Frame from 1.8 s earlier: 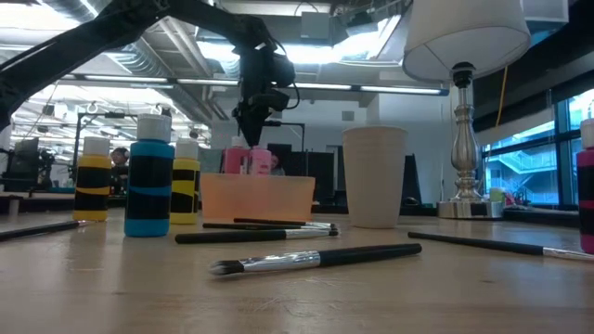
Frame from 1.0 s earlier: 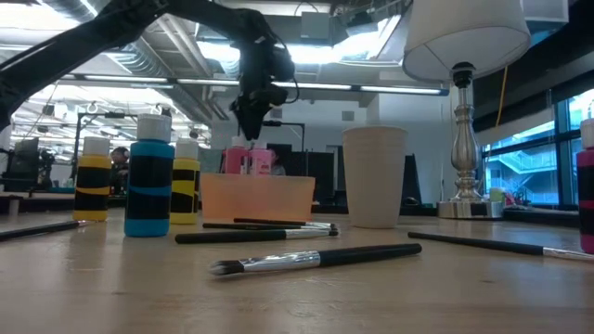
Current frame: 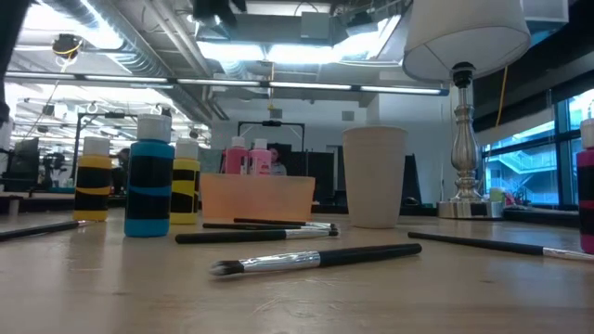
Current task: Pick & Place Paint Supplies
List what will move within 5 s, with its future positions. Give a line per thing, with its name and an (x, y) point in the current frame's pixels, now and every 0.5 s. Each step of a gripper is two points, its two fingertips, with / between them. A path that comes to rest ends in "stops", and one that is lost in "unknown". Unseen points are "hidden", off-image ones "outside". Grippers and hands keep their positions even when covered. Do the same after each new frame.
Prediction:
robot's left gripper: (237, 27)/(244, 14) outside outside outside outside (195, 35)/outside (185, 116)/(216, 89) (190, 203)/(223, 198) (211, 220)/(242, 216) (207, 226)/(237, 222) (200, 260)/(228, 263)

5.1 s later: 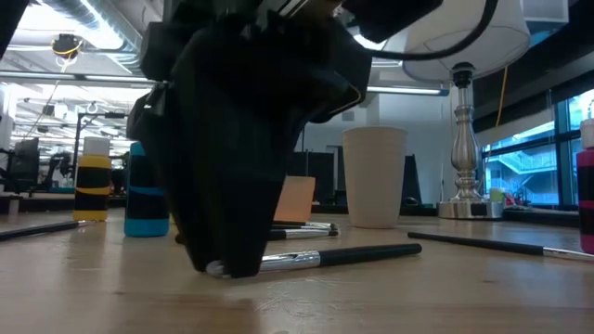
black paintbrush with silver ferrule: (316, 258) (316, 258) (316, 258) (316, 258) (316, 258) (315, 257) (312, 255) (312, 233) (321, 129) (329, 26) hidden
robot's left gripper: (203, 264)/(231, 267) (211, 271)/(238, 275) (208, 294)/(227, 304) (210, 303)/(223, 313) (217, 300)/(228, 310) (215, 301)/(223, 309) (213, 304)/(213, 305) (228, 262)/(229, 263) (228, 214)/(228, 214) (239, 13)/(239, 12) outside

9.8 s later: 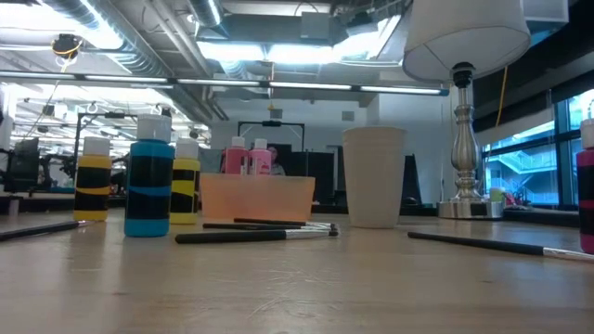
black paintbrush with silver ferrule: hidden hidden hidden hidden hidden hidden (386, 49) (377, 77) (370, 102) (368, 119) (368, 129)
robot's right gripper: outside outside outside outside outside outside (378, 29)/(378, 32) (362, 74)/(362, 76) (357, 99)/(357, 101) (355, 119)/(355, 120) (356, 122)/(356, 128)

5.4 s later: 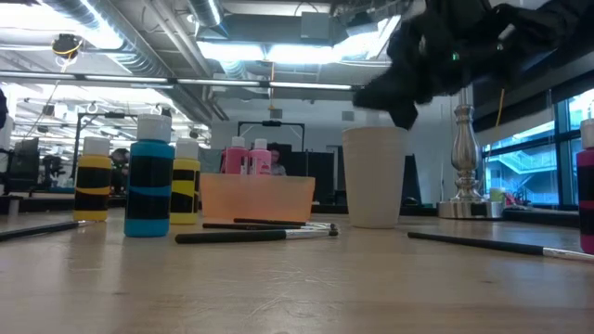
robot's left gripper: outside outside outside outside (132, 16)/outside (101, 75)/(110, 71) (99, 83)/(108, 79) (105, 87)/(116, 82) (78, 119)/(82, 116) (97, 127)/(106, 125) (99, 127)/(108, 125)
robot's right gripper: (351, 89)/(350, 97) outside outside outside outside outside outside outside outside outside outside

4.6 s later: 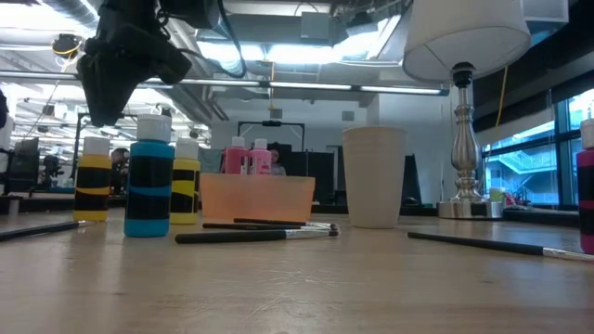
robot's left gripper: (98, 127)/(107, 125) (101, 128)/(109, 125) (98, 127)/(105, 126) (97, 126)/(104, 125) (100, 91)/(109, 86) (117, 94)/(127, 91) (114, 89)/(122, 86) (92, 90)/(108, 85) (92, 110)/(103, 107) (93, 118)/(103, 117) (96, 120)/(106, 118)

